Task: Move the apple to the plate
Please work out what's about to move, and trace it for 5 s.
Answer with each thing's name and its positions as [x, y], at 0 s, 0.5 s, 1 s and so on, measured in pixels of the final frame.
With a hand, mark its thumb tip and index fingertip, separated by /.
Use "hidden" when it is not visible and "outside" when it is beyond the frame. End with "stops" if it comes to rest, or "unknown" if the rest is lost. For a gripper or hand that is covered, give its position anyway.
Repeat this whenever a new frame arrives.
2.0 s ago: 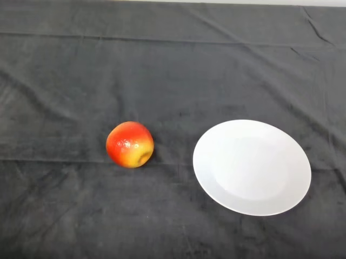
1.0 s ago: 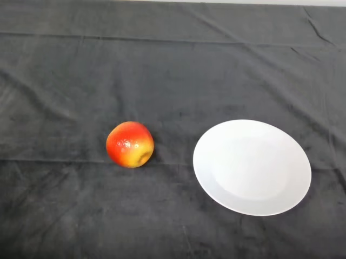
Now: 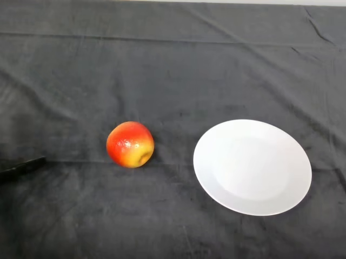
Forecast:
red and yellow apple: [130, 145] [130, 145] [130, 145] [130, 145] [130, 145] [134, 146] [146, 133] [171, 129] [205, 130] [227, 155] [236, 163]
black robot hand: [45, 159]/[0, 103] [82, 161]/[14, 97] [110, 167]/[52, 92] [134, 173]/[91, 90] [150, 181]/[116, 93] [154, 172]/[153, 121] [164, 161]/[168, 109] [189, 159]/[195, 105] [216, 163]/[234, 108] [231, 189]/[259, 138] [237, 199]/[271, 141]

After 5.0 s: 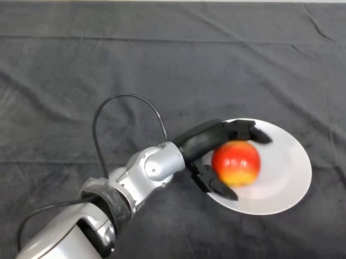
red and yellow apple: [236, 163] [234, 164] [228, 161] stops
black robot hand: [237, 199]/[271, 141] [231, 202]/[267, 103] [216, 182]/[245, 76] [186, 151]/[192, 31] [136, 134]/[110, 15] [94, 145]/[42, 39] [51, 147]/[0, 59] [13, 143]/[0, 76] outside outside outside

